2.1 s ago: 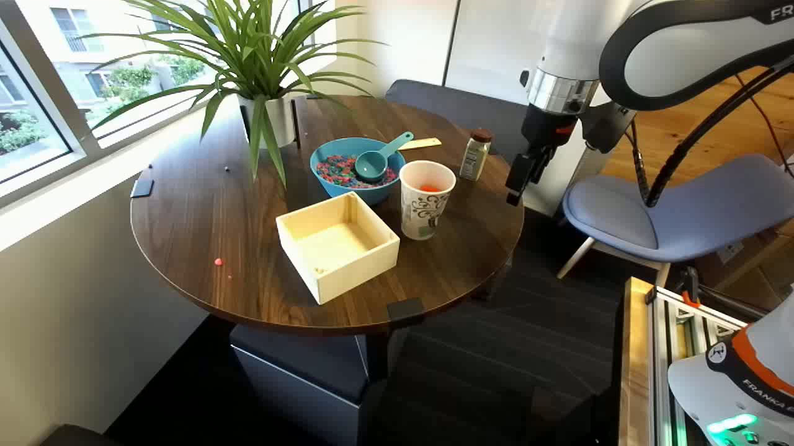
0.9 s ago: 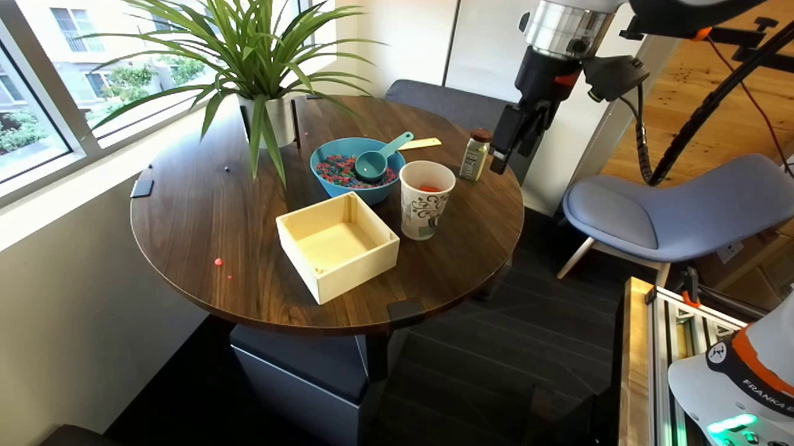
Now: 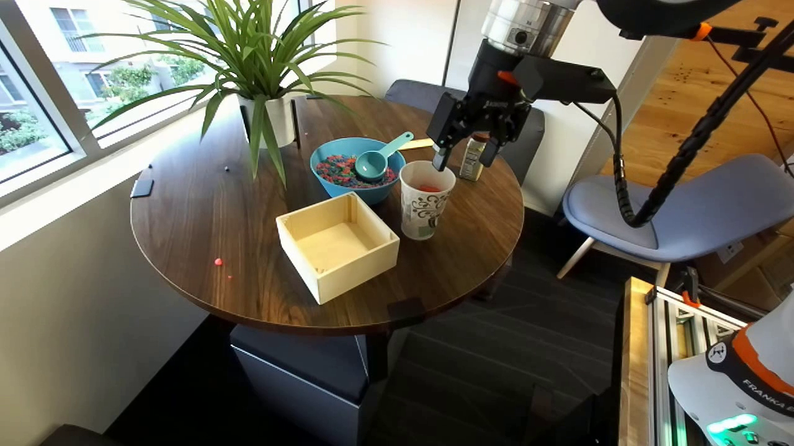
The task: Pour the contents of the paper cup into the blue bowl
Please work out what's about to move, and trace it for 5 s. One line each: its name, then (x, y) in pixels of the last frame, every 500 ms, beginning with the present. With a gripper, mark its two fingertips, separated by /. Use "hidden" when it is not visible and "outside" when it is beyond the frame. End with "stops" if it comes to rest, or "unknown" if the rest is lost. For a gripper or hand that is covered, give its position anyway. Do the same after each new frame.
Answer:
patterned white paper cup: (426, 199) (426, 199) (425, 199) (423, 198) (425, 196) (429, 178) (406, 88) (381, 77) (387, 74) (380, 46) hidden
red block: (428, 192) (428, 192) (428, 192) (426, 191) (426, 189) (429, 170) (409, 81) (389, 79) (393, 80) (378, 62) hidden
gripper: (482, 163)/(440, 168) (468, 174)/(437, 179) (449, 171)/(430, 178) (442, 166)/(424, 174) (436, 171)/(433, 173) (447, 153)/(446, 153) (428, 62)/(427, 62) (410, 62)/(408, 62) (409, 50)/(408, 51) (403, 28)/(401, 30) (412, 45)/(410, 46)

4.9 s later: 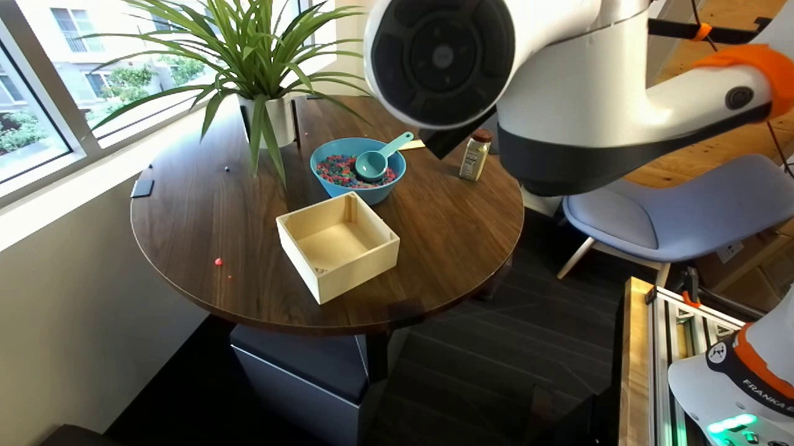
patterned white paper cup: hidden hidden hidden (378, 92) (377, 86) (374, 76) (371, 67) (372, 47) (372, 27) (382, 20) (391, 13)
gripper: (412, 42)/(410, 44) (401, 67)/(400, 69) (400, 76)/(398, 77) (387, 84)/(386, 85) (376, 80)/(375, 82) (372, 77)/(371, 78) (376, 61)/(375, 63) (380, 35)/(379, 36) (379, 16)/(378, 18) (381, 42)/(380, 44) outside/(398, 2)

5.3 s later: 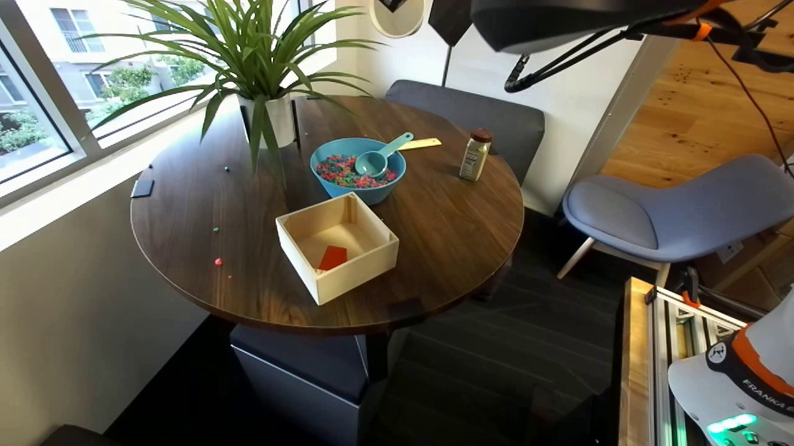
patterned white paper cup: (397, 9) (398, 31) (400, 54) (404, 69) (411, 74) (416, 89) (415, 96) (393, 90) (376, 76) (388, 74) (403, 97)
gripper: outside (413, 9)/(412, 10) (416, 39)/(415, 40) (423, 41)/(421, 41) (433, 50)/(431, 51) (433, 62)/(431, 62) (440, 79)/(439, 79) (420, 75)/(419, 74) (393, 62)/(392, 62) (408, 64)/(407, 63) (420, 87)/(419, 87)

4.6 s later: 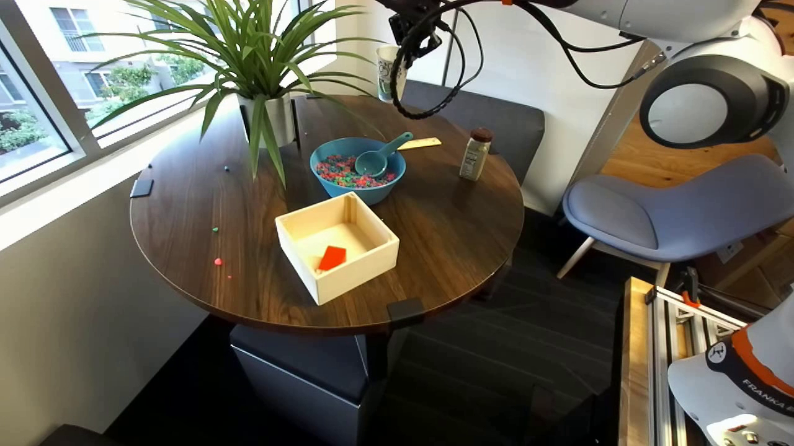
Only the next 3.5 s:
patterned white paper cup: (392, 74) (406, 102) (398, 107) (384, 94) (384, 92) (388, 102) stops
gripper: (409, 67)/(408, 66) (422, 91)/(421, 90) (415, 98)/(414, 97) (401, 83)/(400, 82) (401, 81)/(400, 80) (407, 88)/(400, 85) (424, 87)/(399, 76) unknown

